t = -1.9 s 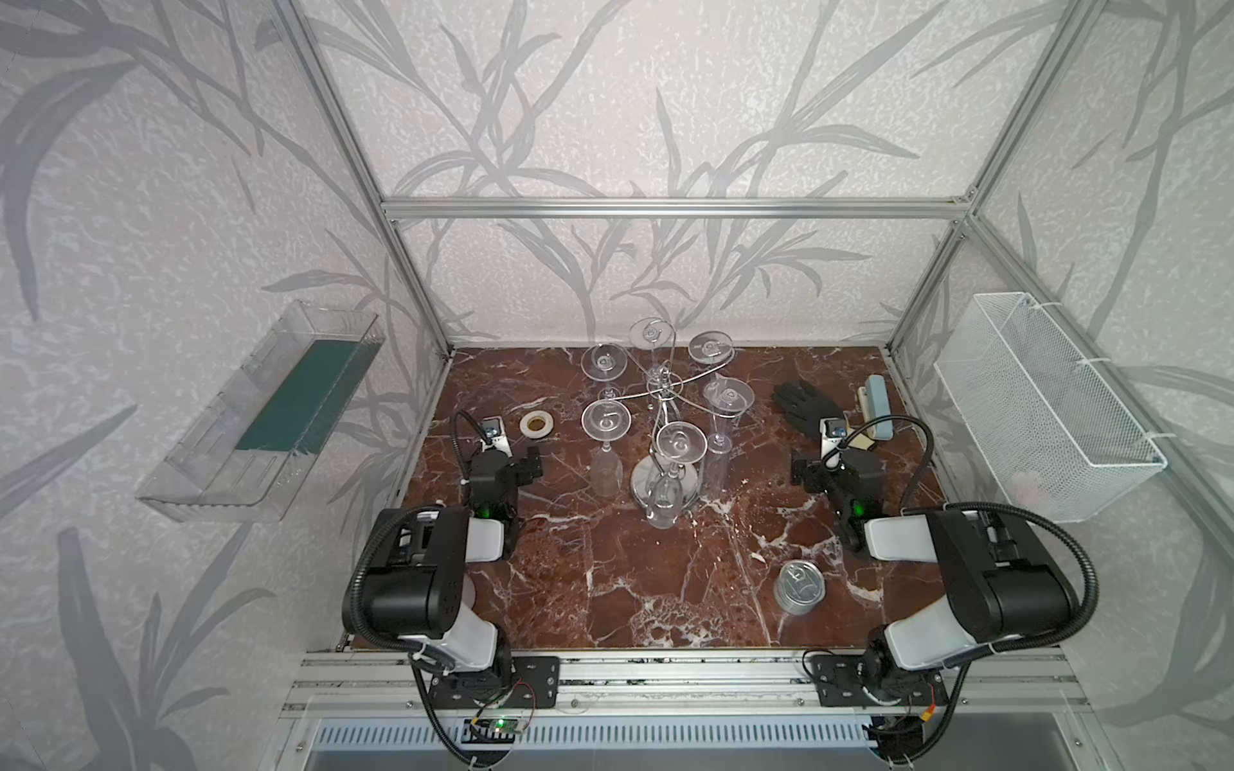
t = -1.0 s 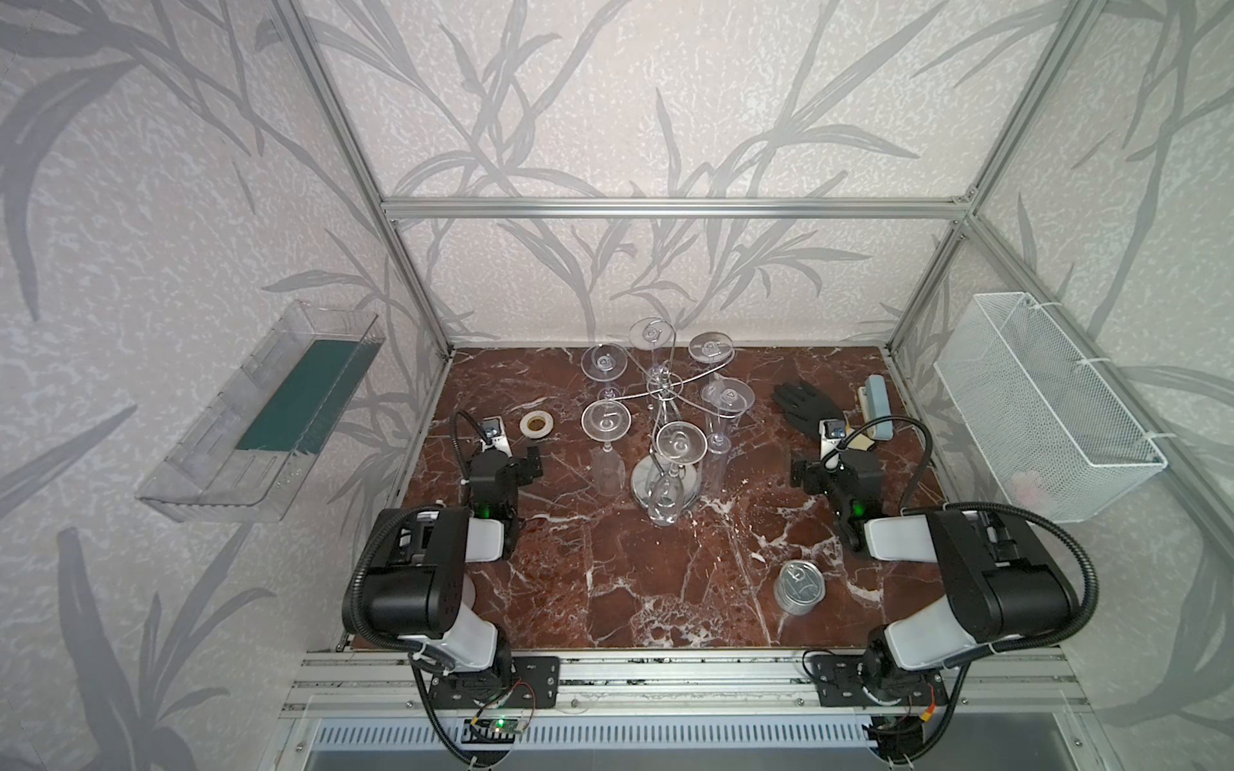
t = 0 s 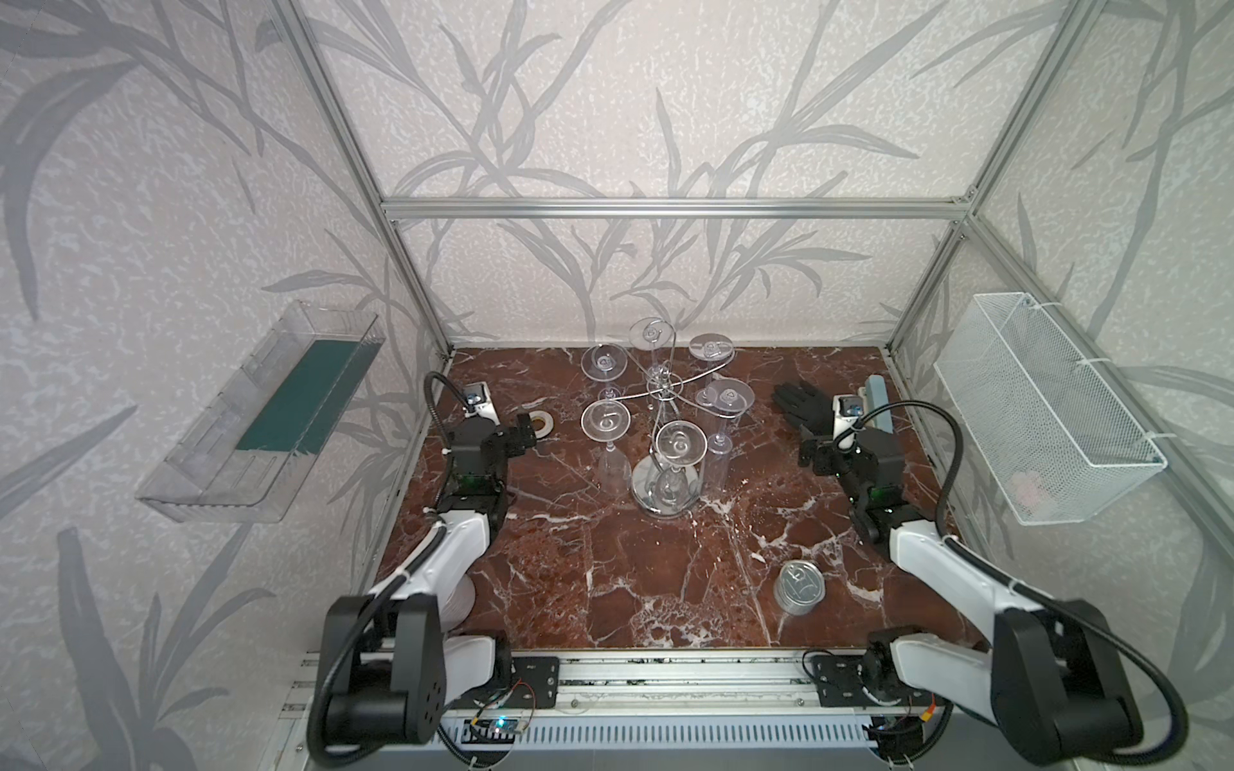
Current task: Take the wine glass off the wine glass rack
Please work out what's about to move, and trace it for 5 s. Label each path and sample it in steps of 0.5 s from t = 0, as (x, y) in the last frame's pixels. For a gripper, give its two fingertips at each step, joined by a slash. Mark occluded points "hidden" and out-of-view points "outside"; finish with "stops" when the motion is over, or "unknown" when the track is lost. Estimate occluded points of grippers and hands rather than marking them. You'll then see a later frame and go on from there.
clear champagne flute: (605, 389) (605, 389) (605, 389) (605, 389) (605, 389) (605, 387) (605, 385) (599, 372) (600, 354) (609, 346) (621, 350)
robot's left gripper: (472, 417)/(521, 407) (498, 400)/(542, 391) (549, 368)/(569, 354) (588, 375)/(600, 360) (599, 374)/(606, 362) (594, 374)/(599, 365) (593, 370)/(595, 367) (591, 361)/(591, 361) (588, 334)/(588, 333) (601, 331)/(601, 331) (618, 338)/(618, 338)
robot's right gripper: (802, 426)/(850, 423) (834, 430)/(887, 437) (818, 425)/(866, 432) (799, 431)/(843, 433) (796, 436)/(840, 437) (797, 441)/(841, 440) (799, 438)/(844, 438) (801, 433)/(846, 433) (802, 426)/(848, 426) stops

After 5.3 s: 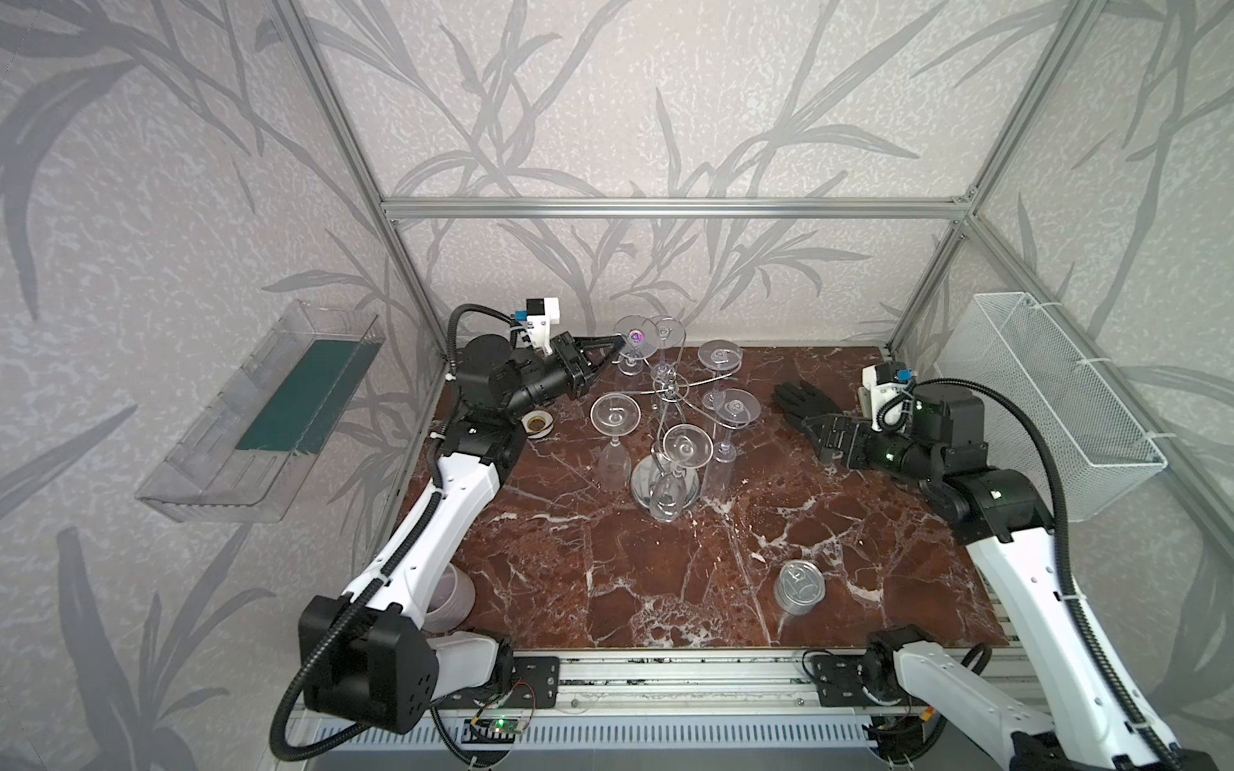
clear champagne flute: (630, 355) (621, 368) (594, 382) (556, 382) (544, 354) (569, 311) (659, 267) (711, 272) (718, 281) (719, 282) (736, 286)
robot's left gripper: (622, 342)/(622, 342) (614, 363)/(614, 362) (593, 379)/(593, 379) (561, 384)/(561, 384) (550, 350)/(550, 350) (608, 372)/(608, 372) (693, 387)/(693, 387) (716, 394)/(716, 394) (721, 400)/(721, 400) (721, 392)/(723, 406) (666, 355)/(714, 411)
robot's right gripper: (801, 422)/(846, 425) (799, 424)/(843, 425) (792, 426)/(835, 426) (792, 426)/(835, 426) (795, 425)/(839, 425) (794, 402)/(834, 401) (757, 390)/(785, 366) (711, 401)/(733, 353) (696, 368)/(703, 352) (697, 358)/(698, 355) (712, 354)/(713, 352)

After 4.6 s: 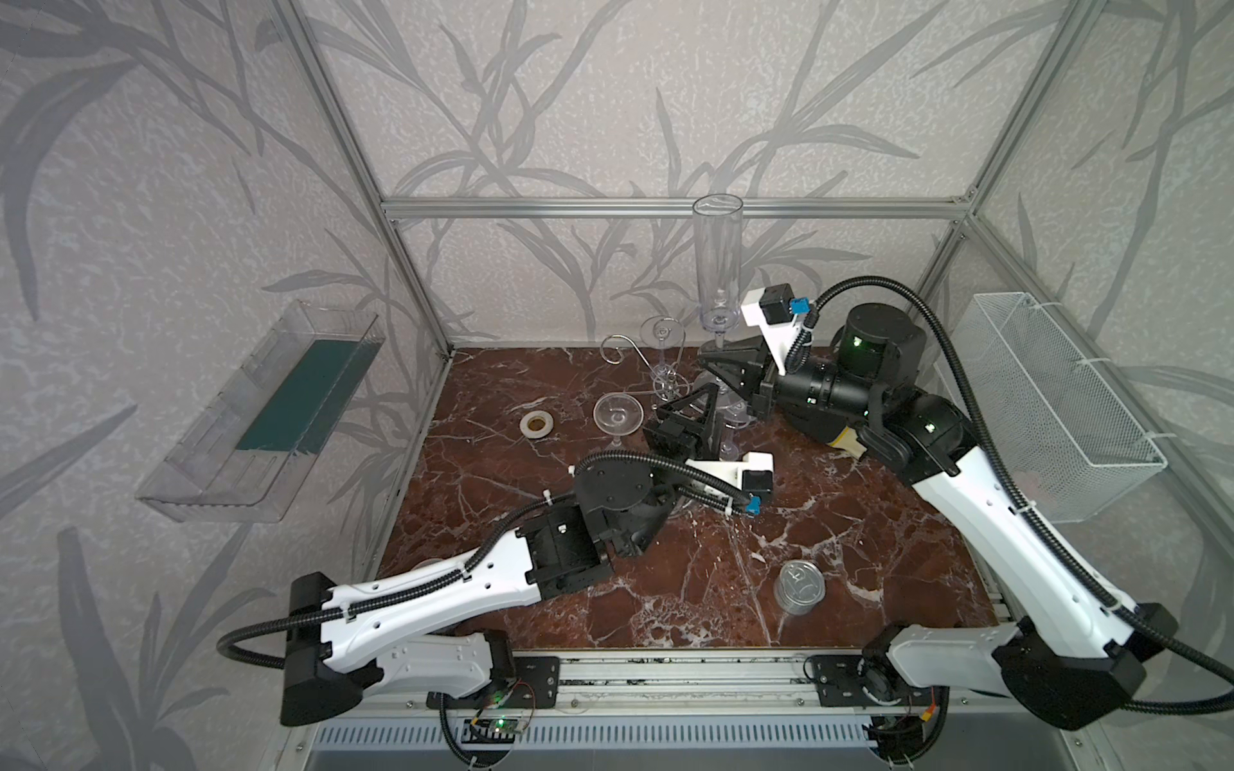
clear champagne flute: (719, 281) (740, 287) (730, 302) (723, 313) (717, 323) (709, 327) (690, 339) (636, 352) (553, 379) (522, 391) (530, 391)
robot's left gripper: (720, 387)/(725, 413) (632, 332)/(694, 392) (665, 322)/(718, 375) (699, 292)/(744, 347) (724, 287)/(760, 327) (731, 287)/(751, 311) (722, 296)/(742, 319) (651, 306)/(676, 332) (563, 336)/(594, 357) (527, 352)/(556, 365) (513, 362)/(537, 366)
robot's right gripper: (697, 357)/(699, 355) (715, 353)/(717, 351) (711, 367)/(712, 364) (706, 382)/(706, 379) (700, 393)/(700, 390) (697, 398)/(698, 395) (701, 417)/(720, 358) (729, 409)/(758, 348) (752, 417)/(790, 359) (755, 426)/(794, 373) (774, 437)/(817, 389)

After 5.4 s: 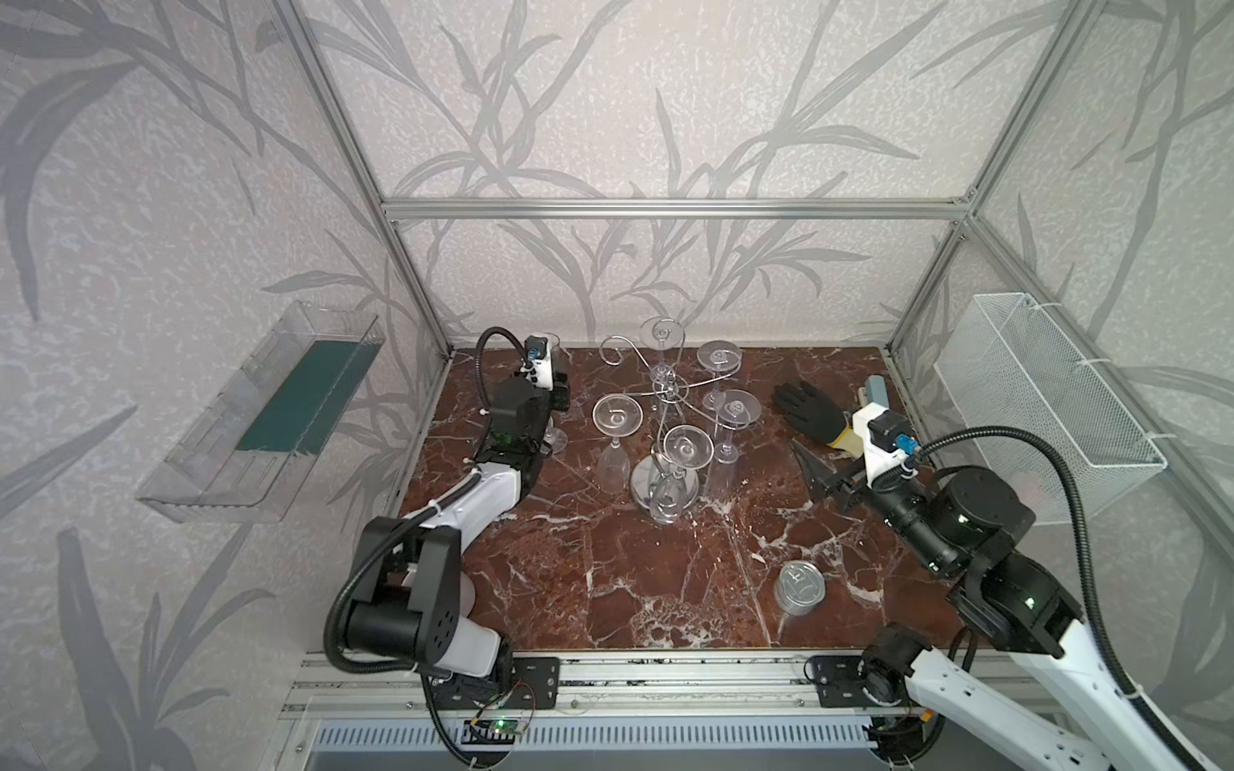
robot's left gripper: (541, 352)/(563, 355) (560, 341)/(579, 344) (563, 345)/(582, 348) (561, 348)/(580, 350) (557, 353)/(581, 355) (550, 362)/(587, 367) (537, 358)/(583, 363) (517, 351)/(567, 352) (487, 360)/(539, 349) (504, 383)/(548, 367) (528, 389)/(557, 367)

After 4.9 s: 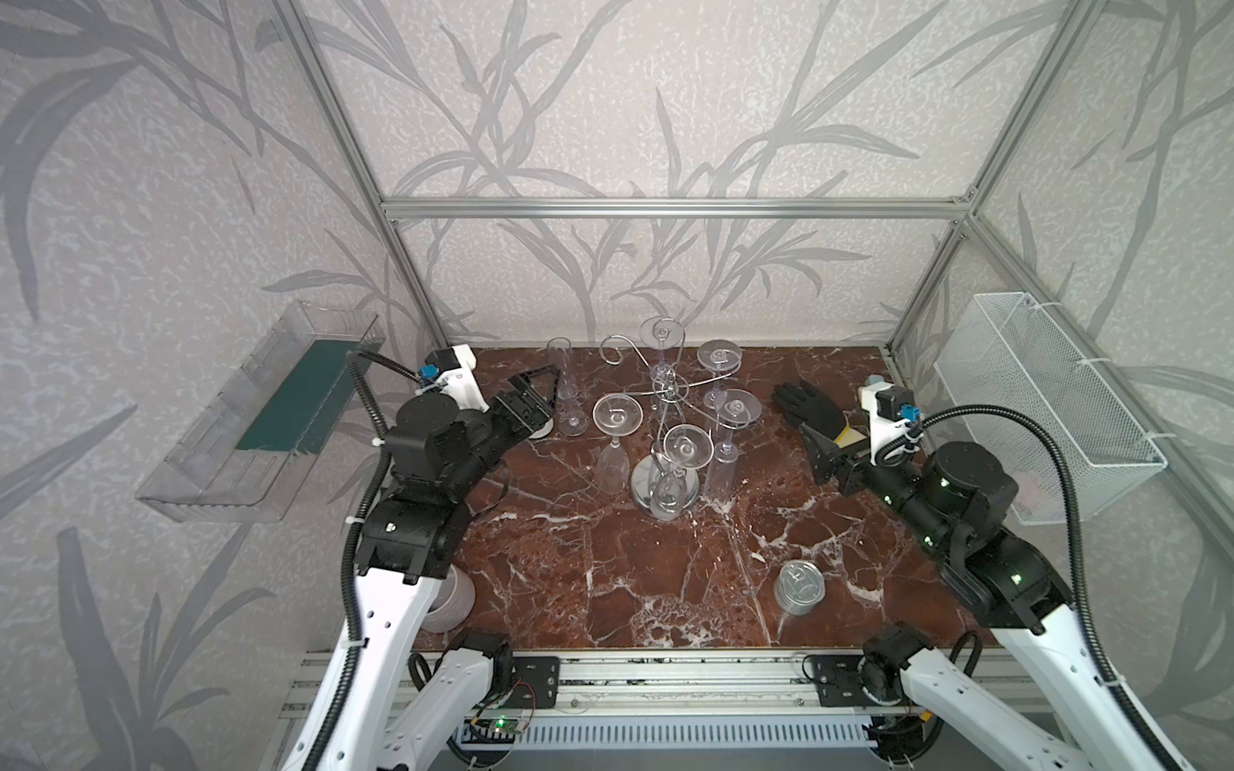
clear tulip wine glass: (615, 455) (615, 455) (615, 455) (616, 454) (619, 451) (620, 447) (618, 443) (612, 438) (605, 431) (604, 423) (623, 414)
robot's left gripper: (527, 391)/(557, 368) (562, 424)/(576, 401) (598, 442)/(608, 419) (611, 439)/(619, 421) (611, 434)/(615, 423) (612, 431)/(614, 426) (610, 432)/(611, 429) (610, 430)/(610, 430) (602, 429)/(602, 429) (605, 411)/(605, 411) (622, 404)/(622, 404)

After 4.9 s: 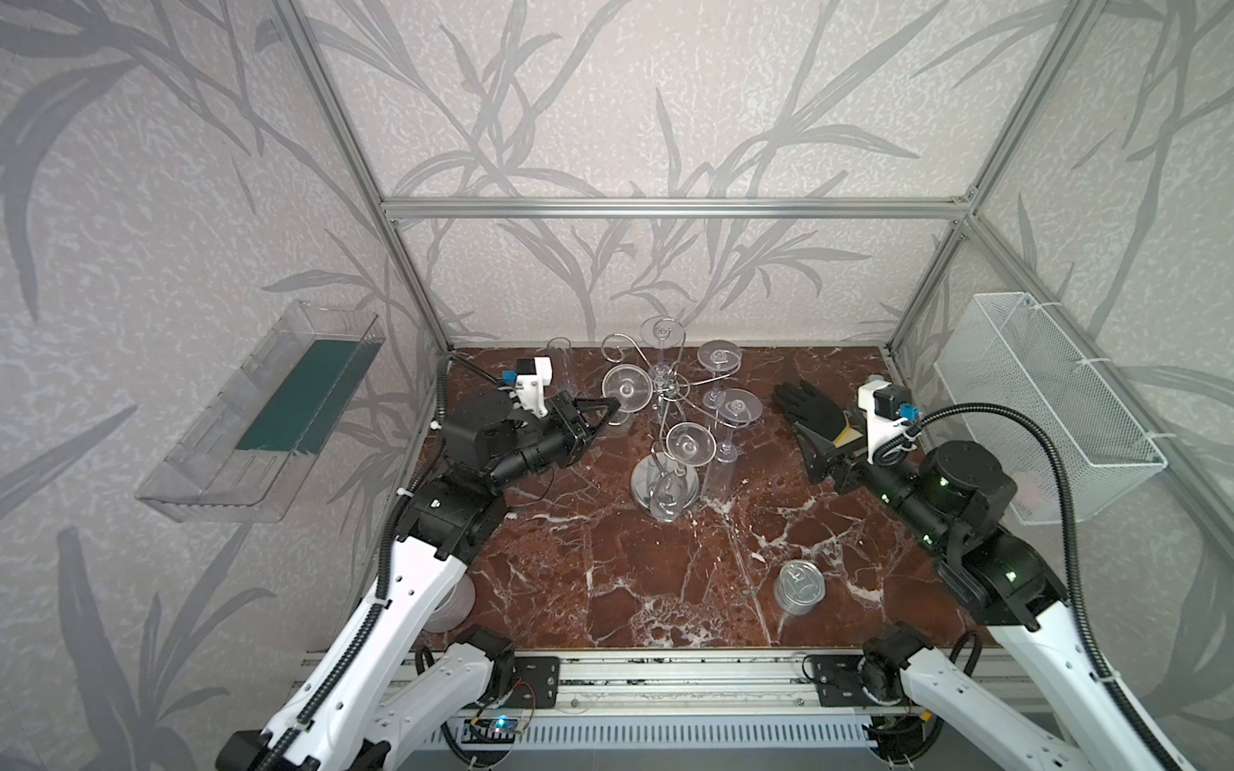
clear tulip wine glass: (619, 412) (637, 426) (608, 439) (552, 428) (521, 355) (611, 295) (696, 296) (737, 310) (741, 301) stops
robot's left gripper: (619, 404)/(619, 404) (640, 417)/(640, 417) (618, 444)/(618, 443) (568, 456)/(568, 456) (553, 397)/(553, 397) (622, 376)/(622, 376) (681, 405)/(681, 406) (705, 422)/(705, 422) (711, 413)/(711, 413) (710, 411)/(710, 411) (690, 396)/(713, 436)
robot's right gripper: (794, 425)/(843, 402) (794, 425)/(843, 402) (795, 424)/(845, 401) (798, 419)/(849, 396) (797, 406)/(847, 383) (787, 383)/(829, 357) (737, 375)/(764, 340) (710, 388)/(733, 350) (708, 382)/(728, 352) (717, 366)/(718, 363) (719, 365)/(721, 363)

